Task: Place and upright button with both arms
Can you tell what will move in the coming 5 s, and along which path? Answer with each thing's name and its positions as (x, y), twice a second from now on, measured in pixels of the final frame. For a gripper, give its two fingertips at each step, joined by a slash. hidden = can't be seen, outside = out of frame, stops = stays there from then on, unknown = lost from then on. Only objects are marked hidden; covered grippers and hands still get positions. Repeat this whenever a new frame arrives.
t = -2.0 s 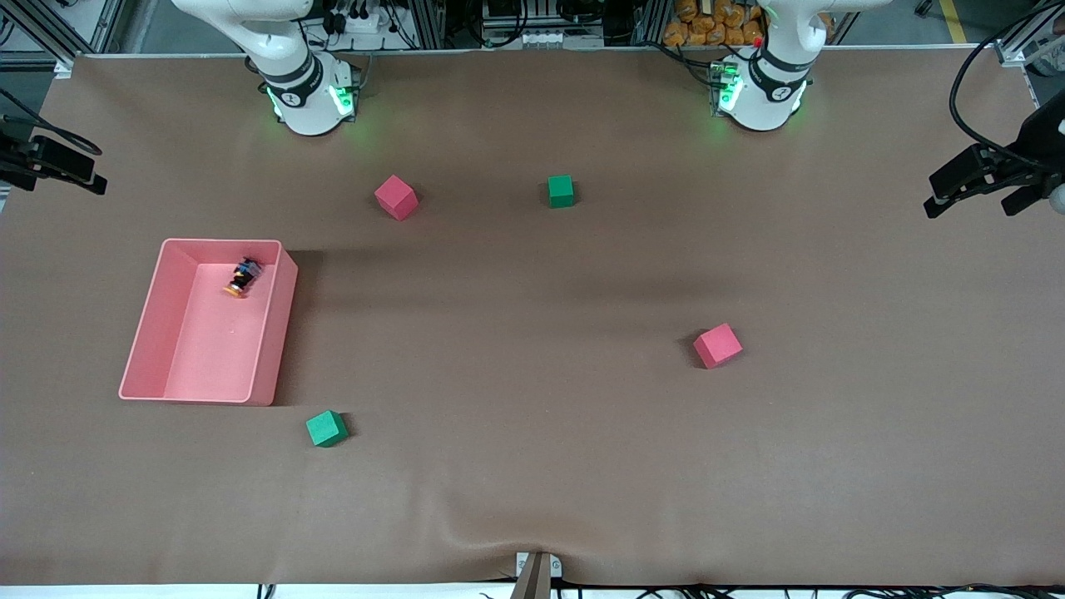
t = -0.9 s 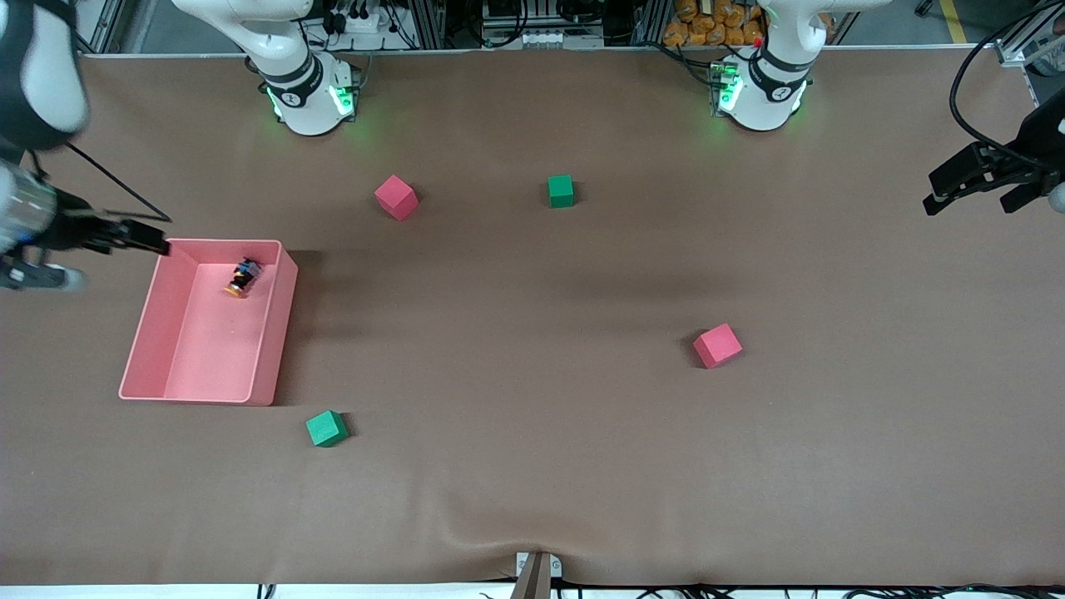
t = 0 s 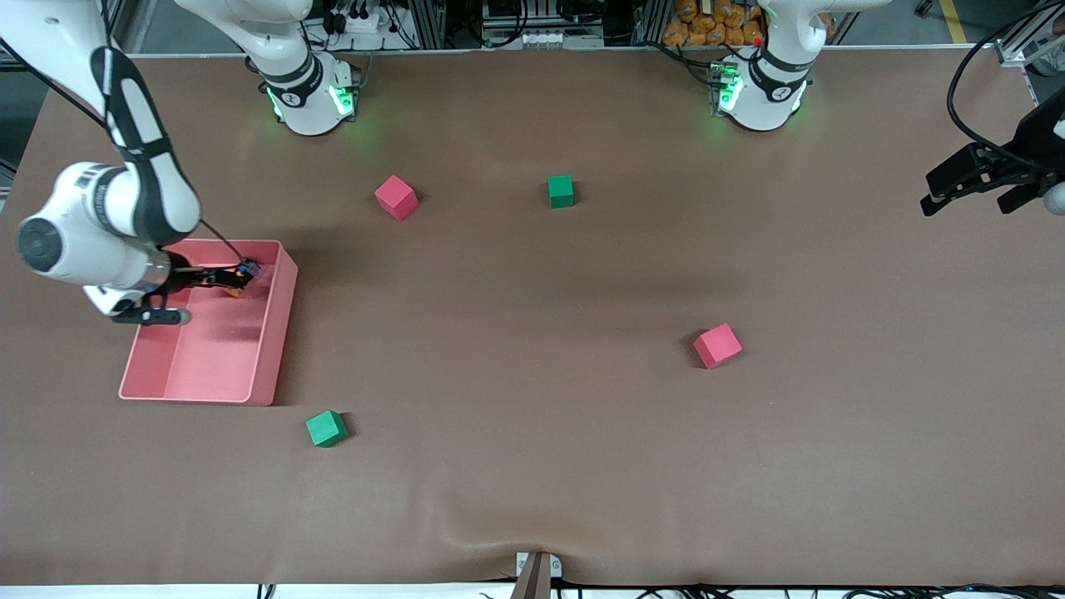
black push button with orange cap: (243, 278) (243, 278) (243, 278) (242, 277) (237, 276) (224, 286) (210, 296) (248, 307) (287, 318) (328, 329) (414, 328)
robot's right gripper: (192, 283)/(233, 284) (218, 276)/(257, 277) (223, 280)/(261, 280) (236, 281)/(257, 281) (245, 281)/(251, 281) (235, 288)/(242, 288) (219, 302)/(226, 302) (197, 316)/(204, 315) (213, 331)/(220, 328) (334, 342)/(342, 338) (450, 352)/(458, 349)

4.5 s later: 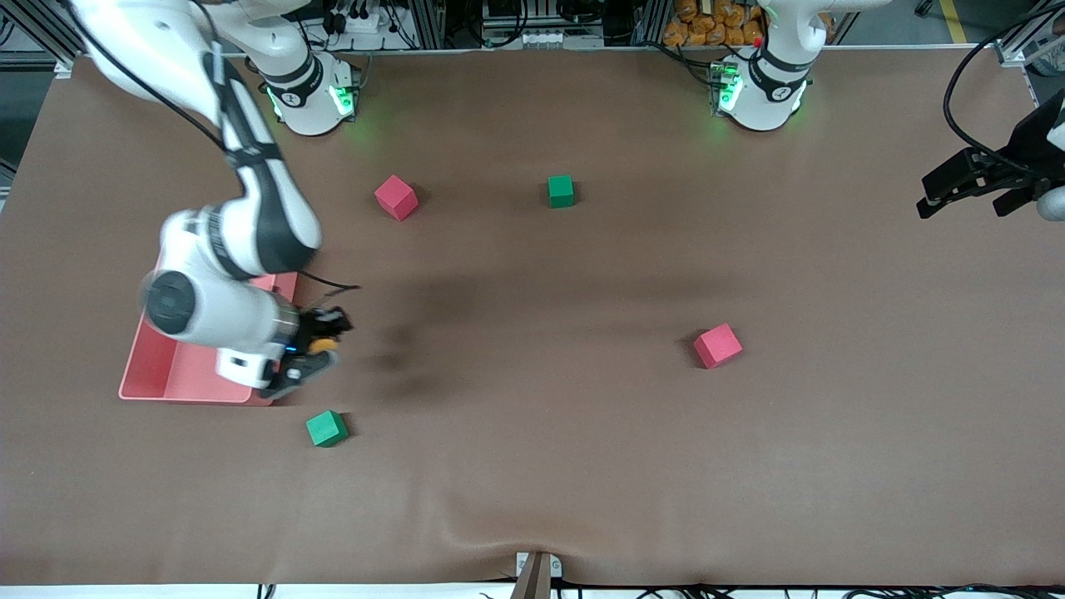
black push button with orange cap: (326, 329) (412, 328) (499, 327) (534, 331) stops
robot's left gripper: (923, 213)/(994, 210) (923, 213)/(994, 210) (923, 213)/(993, 210) (922, 214)/(992, 211) (921, 214)/(992, 211) (898, 220)/(963, 219) (838, 258)/(898, 261) (758, 287)/(817, 290) (683, 296)/(739, 297) (611, 313)/(664, 310) (564, 326)/(615, 321)
robot's right gripper: (332, 341)/(340, 337) (449, 352)/(456, 349) (515, 337)/(522, 336) (529, 334)/(539, 332) (517, 341)/(552, 336) (483, 358)/(528, 360) (382, 368)/(428, 377) (259, 330)/(305, 331) (154, 275)/(200, 269) (74, 241)/(133, 230) (56, 216)/(118, 207)

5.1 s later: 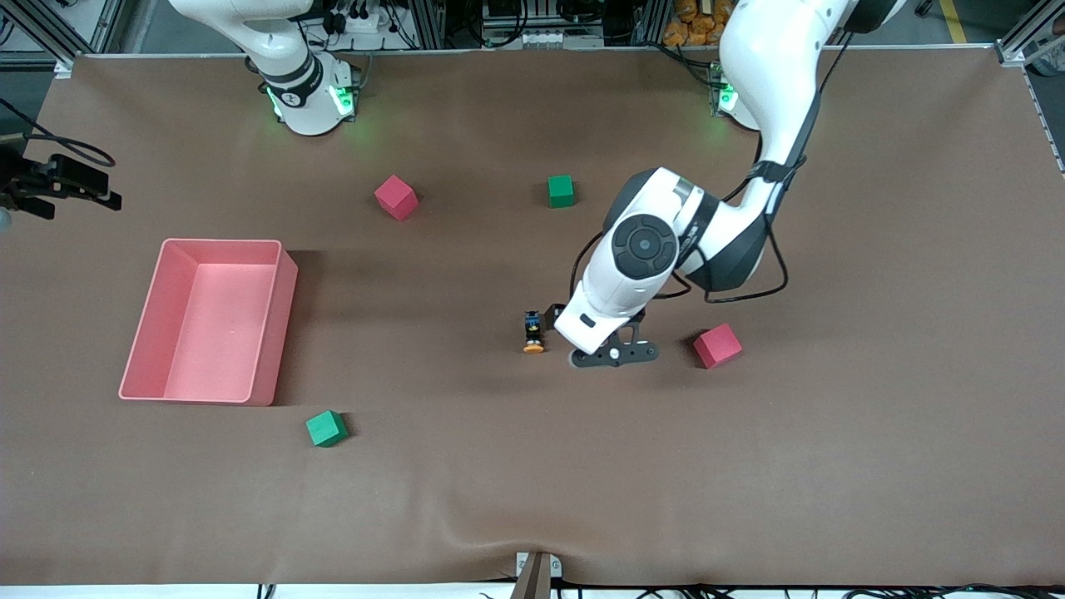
black push button with orange cap: (534, 331) hidden hidden hidden hidden hidden hidden hidden (548, 346) (553, 329) (558, 311)
robot's left gripper: (561, 329)/(611, 325) (538, 340)/(585, 335) (519, 334)/(565, 330) (513, 329)/(555, 326) (514, 332)/(552, 329) (518, 333)/(547, 332) (527, 333)/(542, 333) (528, 341)/(543, 341) (535, 345)/(551, 340) (532, 332)/(548, 324) (548, 316)/(562, 306)
robot's right gripper: (56, 212)/(118, 204) (19, 188)/(88, 180) (20, 180)/(88, 178) (18, 180)/(85, 182) outside/(66, 183) outside/(63, 183) outside/(55, 181) outside/(43, 185) stops

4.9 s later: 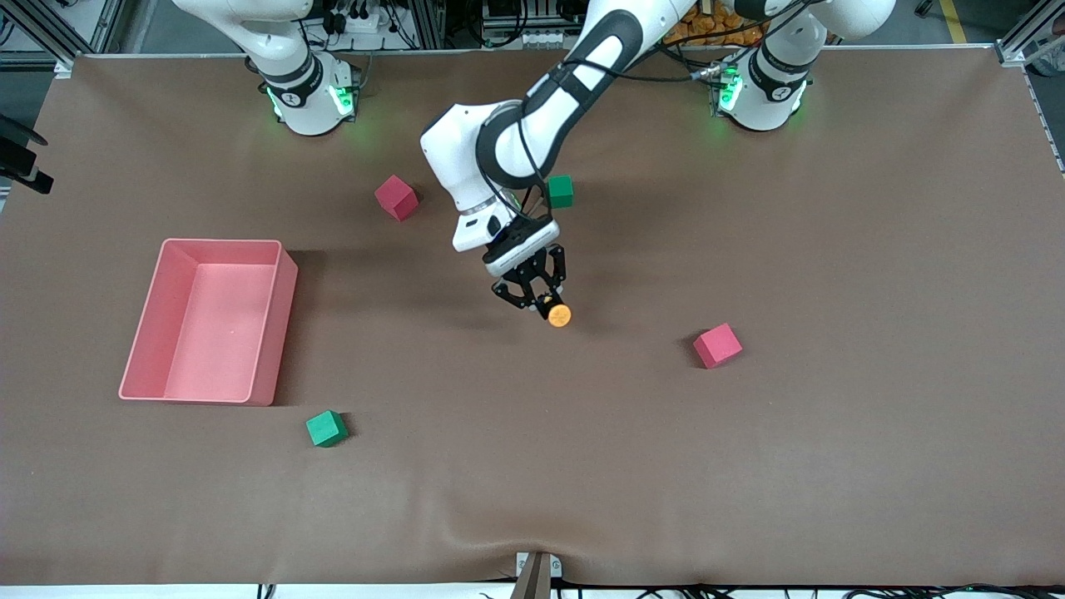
black push button with orange cap: (557, 313) (560, 301) (562, 290) (565, 291) stops
robot's left gripper: (546, 317)/(560, 307) (555, 308)/(568, 298) (556, 298)/(569, 288) (561, 299)/(573, 290) (563, 306)/(576, 296) (566, 308)/(578, 299) (548, 311)/(582, 286) (526, 288)/(562, 260) (515, 249)/(555, 218) (546, 256)/(591, 222) (598, 283)/(650, 251)
robot's right gripper: outside/(48, 187) outside/(49, 187) outside/(50, 188) outside/(50, 188) outside/(51, 189) outside/(52, 189) outside/(52, 190) (1, 190)/(70, 190) (23, 189)/(91, 193) (30, 190)/(99, 193) (17, 187)/(86, 192)

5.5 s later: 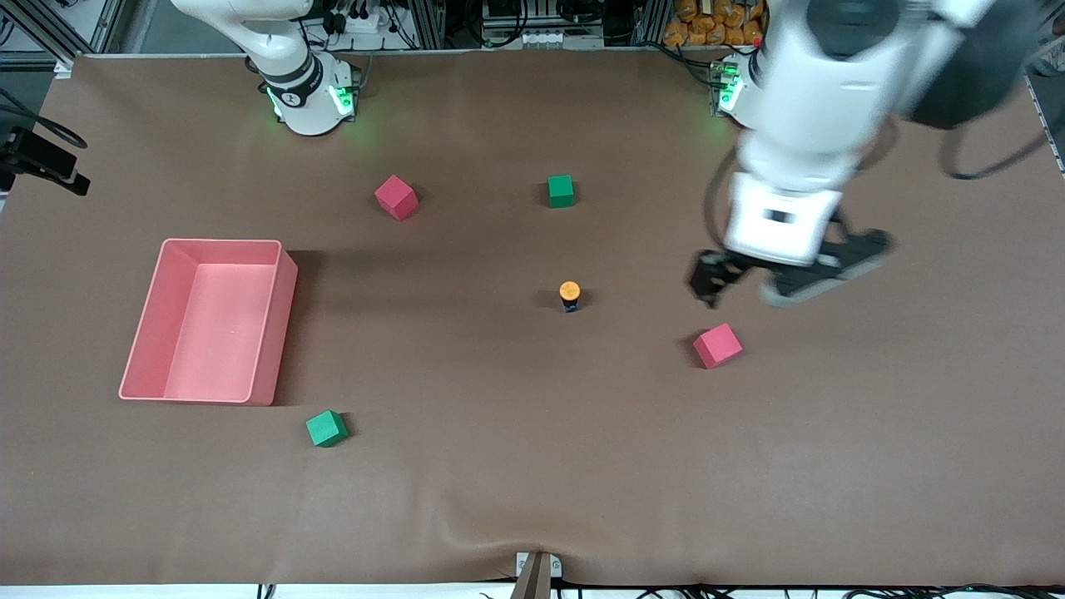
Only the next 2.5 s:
robot's left gripper: (714, 305)/(775, 278) (812, 306)/(873, 286) (885, 255)/(953, 243) (888, 173)/(959, 164) (922, 195)/(995, 190) (932, 201)/(1009, 196)

